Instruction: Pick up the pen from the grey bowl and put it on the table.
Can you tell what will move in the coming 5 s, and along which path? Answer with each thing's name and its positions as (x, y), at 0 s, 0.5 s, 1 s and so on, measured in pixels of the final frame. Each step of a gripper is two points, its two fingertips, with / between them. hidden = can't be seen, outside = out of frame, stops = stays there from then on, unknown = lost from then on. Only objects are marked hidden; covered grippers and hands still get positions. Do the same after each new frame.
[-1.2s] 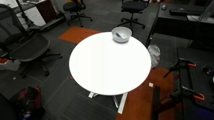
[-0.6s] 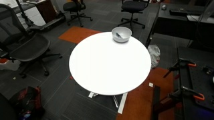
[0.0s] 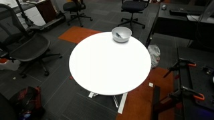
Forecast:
gripper: outside outside outside outside outside (134, 8)/(122, 8) (131, 16)/(119, 16) (129, 19)/(119, 20) (127, 25)/(118, 26) (125, 29)/(116, 31) (124, 31)/(115, 33)

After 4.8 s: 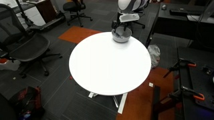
teal marker pen: (120, 36) (120, 36) (120, 36) (120, 36) (119, 31) (118, 25) (122, 28) (125, 38) (126, 47) (126, 57) (126, 62)
gripper: (124, 30)/(115, 32) (125, 33)/(116, 35) (123, 34)/(118, 36) (121, 34)/(119, 35) (118, 29)/(117, 30) (115, 20)/(114, 20) (116, 23)/(114, 24) (121, 32)/(119, 33) (123, 43)/(121, 44) (125, 53)/(123, 54) (125, 51)/(119, 54)

